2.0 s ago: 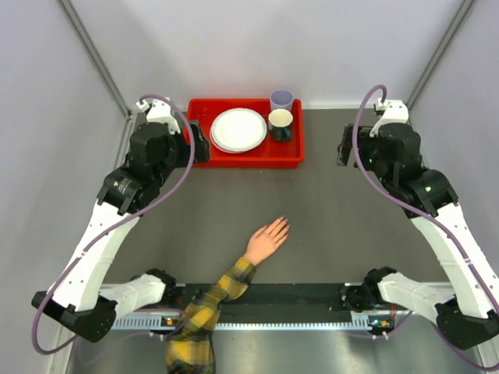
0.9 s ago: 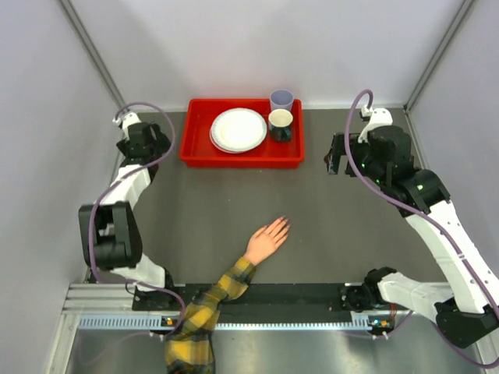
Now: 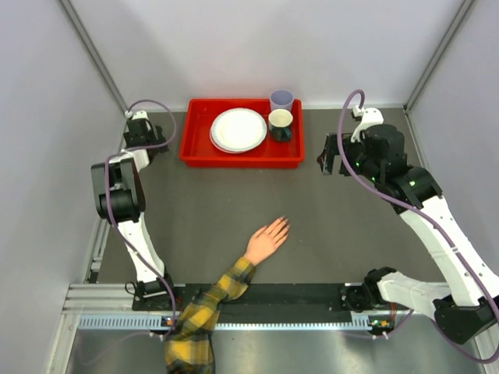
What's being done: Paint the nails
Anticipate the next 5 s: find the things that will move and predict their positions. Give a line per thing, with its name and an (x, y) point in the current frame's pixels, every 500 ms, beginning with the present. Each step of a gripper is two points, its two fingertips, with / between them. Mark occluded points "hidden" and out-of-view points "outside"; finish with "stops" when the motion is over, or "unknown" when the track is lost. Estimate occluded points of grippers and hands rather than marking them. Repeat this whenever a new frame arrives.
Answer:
robot's left gripper: (142, 152)/(162, 146) (143, 153)/(161, 146) (144, 148)/(162, 141) (147, 147)/(162, 141) (150, 149)/(161, 145) (149, 150)/(156, 147) (148, 148)/(156, 145) (149, 148)/(154, 146) (152, 152)/(156, 150) (220, 138)/(224, 139) (281, 192)/(284, 195)
robot's right gripper: (320, 158)/(350, 155) (318, 159)/(348, 155) (317, 159)/(347, 155) (316, 159)/(345, 155) (315, 160)/(344, 156) (315, 160)/(344, 156) (315, 160)/(344, 156) (314, 160)/(342, 156) (308, 163)/(336, 159) (304, 170)/(330, 163) (323, 182)/(351, 177)

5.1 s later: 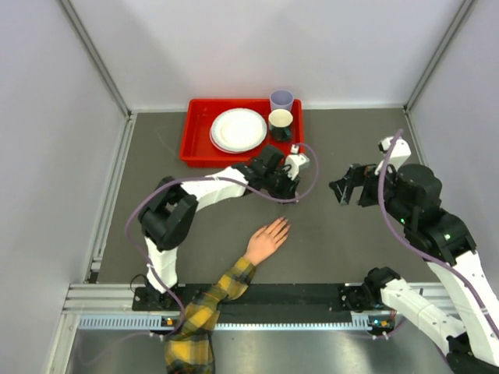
nail polish bottle with white cap: hidden (302, 203) (302, 203) (302, 203) (302, 203) (302, 203) (301, 201) (294, 197) (278, 196) (273, 201) (272, 202)
robot's left gripper: (291, 198)/(293, 201) (300, 204)/(302, 207) (295, 194)/(303, 207) (253, 165)/(268, 176) (219, 184)/(239, 192) (208, 187)/(231, 194) (210, 187)/(232, 196) (245, 191)/(256, 208) (267, 192)/(274, 210) (270, 193)/(276, 206) (273, 196)/(278, 208)
robot's right gripper: (331, 182)/(360, 177) (340, 182)/(370, 179) (353, 178)/(386, 182) (338, 168)/(368, 171) (297, 194)/(319, 190) (299, 195)/(309, 194) (304, 198)/(305, 198) (296, 176)/(297, 176) (285, 193)/(287, 193) (282, 196)/(284, 196) (281, 196)/(282, 196)

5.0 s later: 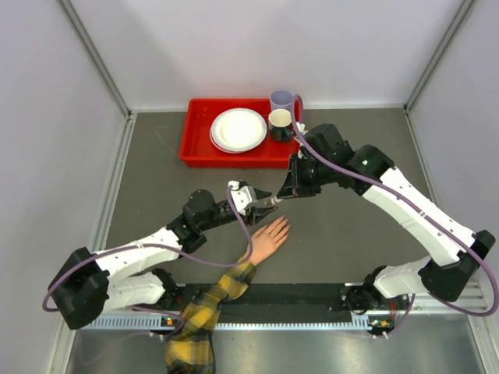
nail polish bottle with white cap: (272, 202) (271, 203) (271, 201) (271, 201) (268, 200) (263, 194) (259, 197) (260, 207) (263, 216) (250, 188) (244, 186)
robot's left gripper: (272, 195)/(277, 207) (276, 196)/(280, 207) (276, 197)/(280, 207) (277, 199)/(279, 206) (273, 207)/(276, 213) (266, 198)/(269, 203) (264, 198)/(267, 204) (266, 207)/(269, 212) (276, 235)/(274, 240) (254, 189)/(258, 195) (246, 186)/(251, 191)
robot's right gripper: (281, 196)/(282, 196) (279, 198)/(280, 198) (279, 195)/(280, 195) (278, 196)/(280, 196) (274, 197)/(288, 192) (268, 188)/(279, 186) (260, 191)/(266, 190) (260, 198)/(262, 197) (263, 221)/(262, 219) (255, 173)/(271, 167) (244, 176)/(255, 174)

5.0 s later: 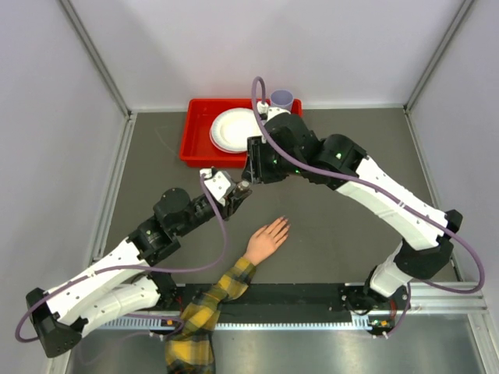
nail polish bottle with white cap: (244, 185) (244, 188) (250, 214) (254, 229) (248, 187) (246, 184) (249, 203) (251, 210) (251, 208) (246, 184) (247, 184)
robot's left gripper: (246, 185)/(251, 190) (246, 187)/(250, 192) (264, 219)/(265, 225) (266, 237)/(264, 244) (253, 185)/(258, 190) (251, 181)/(256, 186) (251, 189)/(255, 194) (267, 234)/(265, 241) (263, 210)/(264, 217) (252, 184)/(256, 190) (253, 184)/(257, 190)
robot's right gripper: (244, 176)/(255, 174) (243, 181)/(247, 180) (252, 208)/(252, 206) (247, 225)/(246, 219) (245, 181)/(261, 175) (244, 178)/(252, 175) (248, 183)/(249, 182) (256, 223)/(256, 221) (256, 204)/(264, 188) (244, 180)/(257, 174) (248, 179)/(255, 175)

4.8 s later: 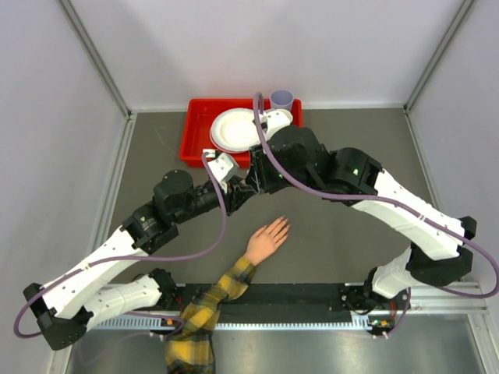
nail polish bottle with white cap: (246, 184) (248, 185) (256, 213) (260, 214) (255, 193) (251, 186) (253, 195) (256, 220) (254, 183) (250, 175) (250, 176)
robot's left gripper: (253, 185)/(257, 190) (254, 185)/(258, 191) (265, 217)/(266, 223) (269, 237)/(266, 244) (260, 187)/(263, 193) (258, 185)/(262, 191) (260, 195)/(263, 202) (267, 236)/(264, 243) (263, 188)/(266, 194) (258, 175)/(262, 181) (259, 175)/(263, 181)
robot's right gripper: (248, 179)/(256, 175) (247, 179)/(250, 178) (255, 207)/(256, 205) (259, 225)/(259, 221) (263, 179)/(280, 169) (253, 180)/(262, 176) (255, 188)/(257, 186) (257, 226)/(256, 222) (258, 197)/(270, 178) (248, 169)/(259, 164) (249, 170)/(257, 166)

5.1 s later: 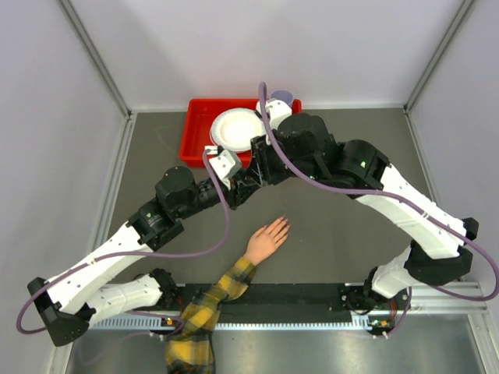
nail polish bottle with white cap: (250, 177) (260, 195) (264, 216) (265, 180) (262, 183) (264, 200) (265, 214) (267, 206) (267, 203) stops
robot's left gripper: (260, 176)/(264, 182) (268, 199)/(270, 206) (275, 233)/(272, 240) (272, 187)/(275, 192) (268, 185)/(271, 191) (273, 208)/(274, 215) (275, 227)/(272, 234) (276, 210)/(276, 217) stops
robot's right gripper: (248, 171)/(257, 166) (258, 189)/(259, 187) (258, 220)/(258, 216) (265, 184)/(282, 171) (259, 174)/(266, 170) (263, 195)/(264, 194) (264, 208)/(264, 206) (264, 198)/(265, 195) (264, 195)/(265, 192) (261, 197)/(263, 193) (259, 199)/(266, 187)

